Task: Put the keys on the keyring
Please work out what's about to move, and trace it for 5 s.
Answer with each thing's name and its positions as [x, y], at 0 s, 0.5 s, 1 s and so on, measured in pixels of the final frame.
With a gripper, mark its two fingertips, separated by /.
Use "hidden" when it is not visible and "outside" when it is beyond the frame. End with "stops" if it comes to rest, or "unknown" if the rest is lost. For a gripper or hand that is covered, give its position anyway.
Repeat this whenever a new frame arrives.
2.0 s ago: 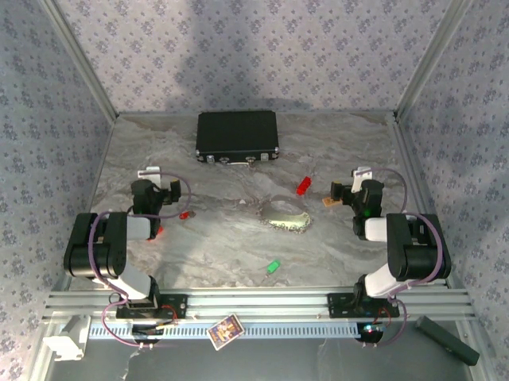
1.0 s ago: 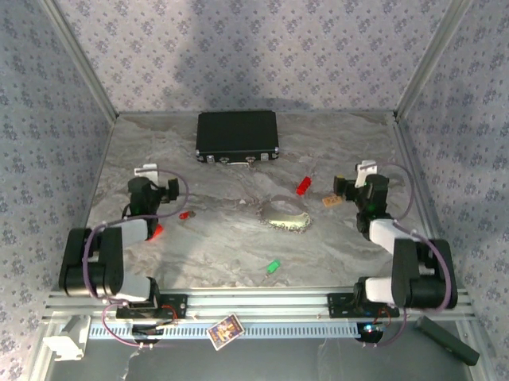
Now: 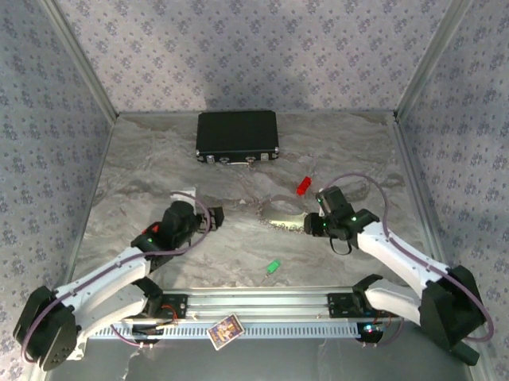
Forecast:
metal keyring plate with small rings: [284, 214] [284, 214] [284, 214] [282, 207] [272, 198] [261, 198] [252, 207] [242, 216] [243, 217] [251, 221] [247, 215]
robot's left gripper: [194, 209]/[218, 208] [208, 217]/[233, 218] [208, 213]/[234, 214] [203, 208]/[229, 208] [180, 176]/[208, 180] [208, 172]/[222, 183] [229, 185]/[235, 193] [236, 192]/[239, 197] [239, 200]/[239, 200] [243, 209]/[243, 209] [237, 192]/[237, 192]
robot's right gripper: [308, 225]/[317, 225] [303, 210]/[312, 211] [308, 212]/[309, 212] [307, 200]/[307, 200] [291, 176]/[291, 176] [264, 178]/[264, 178] [248, 185]/[248, 184] [242, 195]/[243, 195] [242, 200]/[242, 199] [257, 207]/[259, 195] [244, 221]/[245, 215]

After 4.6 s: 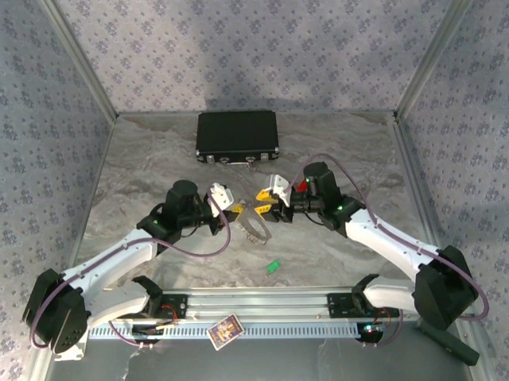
metal keyring plate with small rings: [253, 223] [245, 213] [239, 208] [236, 212] [237, 216] [239, 215] [238, 218] [242, 217] [244, 218] stops
robot's left gripper: [242, 209]/[242, 209] [234, 185]/[234, 185] [232, 191]/[232, 191] [238, 200]/[238, 200] [240, 204]/[240, 203] [241, 204]/[241, 204] [241, 204]/[241, 204] [237, 207]/[242, 201] [197, 178]/[214, 179] [222, 196]/[229, 211] [237, 210]/[239, 220]
robot's right gripper: [255, 210]/[257, 199] [240, 221]/[241, 214] [239, 208]/[242, 203] [238, 210]/[242, 203] [245, 212]/[249, 205] [245, 208]/[248, 202] [244, 207]/[246, 203] [243, 206]/[243, 206] [246, 204]/[246, 204] [247, 210]/[247, 210] [246, 215]/[246, 214]

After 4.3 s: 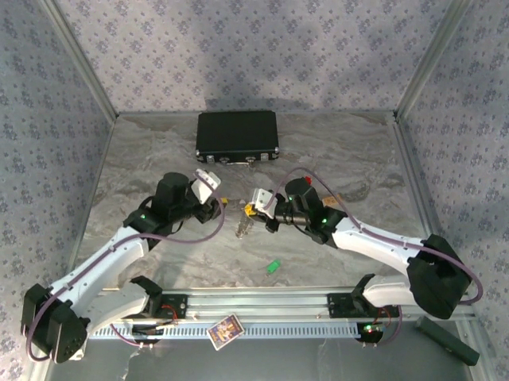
metal keyring plate with small rings: [246, 220] [245, 221] [245, 222] [245, 224] [249, 228] [246, 229] [242, 225] [239, 225] stops
robot's left gripper: [212, 188]/[225, 200] [231, 207]/[234, 219] [243, 220]/[243, 220] [244, 217]/[244, 217] [245, 218]/[245, 218] [244, 218]/[244, 218] [240, 215]/[240, 215] [237, 214]/[237, 214] stops
robot's right gripper: [247, 209]/[247, 209] [247, 214]/[247, 213] [245, 216]/[245, 216] [255, 208]/[257, 197] [251, 220]/[252, 213] [260, 211]/[262, 202] [262, 224]/[269, 216] [274, 268]/[282, 267] [268, 276]/[276, 275] [267, 274]/[270, 273] [273, 269]/[273, 269]

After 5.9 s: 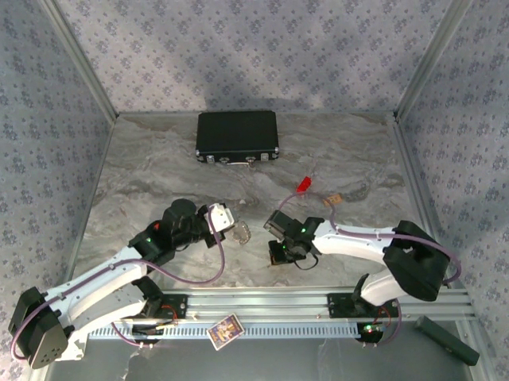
key with green tag: hidden [274, 259] [274, 259] [274, 259] [274, 259] [274, 254] [272, 231] [263, 219] [250, 225] stops
robot's right gripper: [276, 258]/[277, 258] [273, 258]/[277, 258] [273, 256]/[274, 256] [272, 255]/[274, 255] [272, 256]/[275, 256] [275, 252]/[275, 252] [277, 219]/[278, 218] [260, 211]/[260, 210] [249, 219]/[249, 219] stops

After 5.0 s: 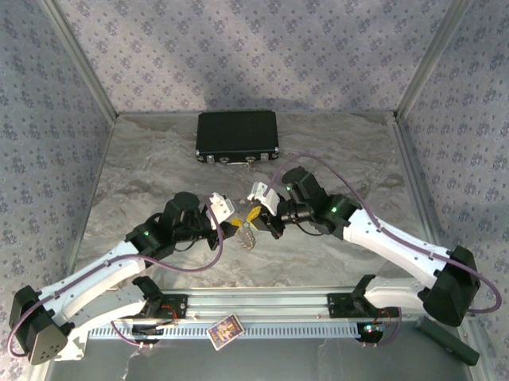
key with green tag: [247, 225] [245, 225] [246, 222] [247, 221] [259, 219] [275, 243] [279, 251] [278, 251] [278, 251] [277, 251] [267, 242]
robot's right gripper: [249, 220]/[249, 220] [246, 221]/[246, 220] [246, 217]/[246, 217] [247, 215]/[247, 215] [255, 212]/[255, 211] [278, 242]/[278, 242] [279, 246]/[279, 246] [277, 248]/[280, 248] [280, 250]/[280, 250] [277, 247]/[277, 247] [266, 221]/[266, 221]

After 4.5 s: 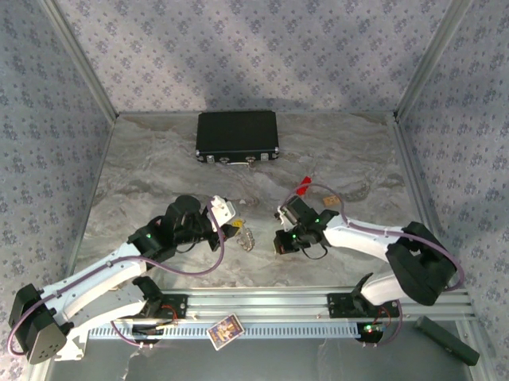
key with green tag: [277, 251] [267, 242] [257, 234] [251, 231] [249, 233] [248, 233] hidden hidden hidden [249, 233] [250, 235]
robot's right gripper: [277, 248]/[277, 248] [266, 222]/[267, 222] [259, 217]/[259, 217] [254, 222]/[254, 222] [252, 225]/[252, 225] [252, 222]/[252, 222] [252, 226]/[252, 225] [252, 229]/[252, 229] [253, 233]/[252, 228] [267, 226]/[269, 216] [255, 232]/[256, 224]

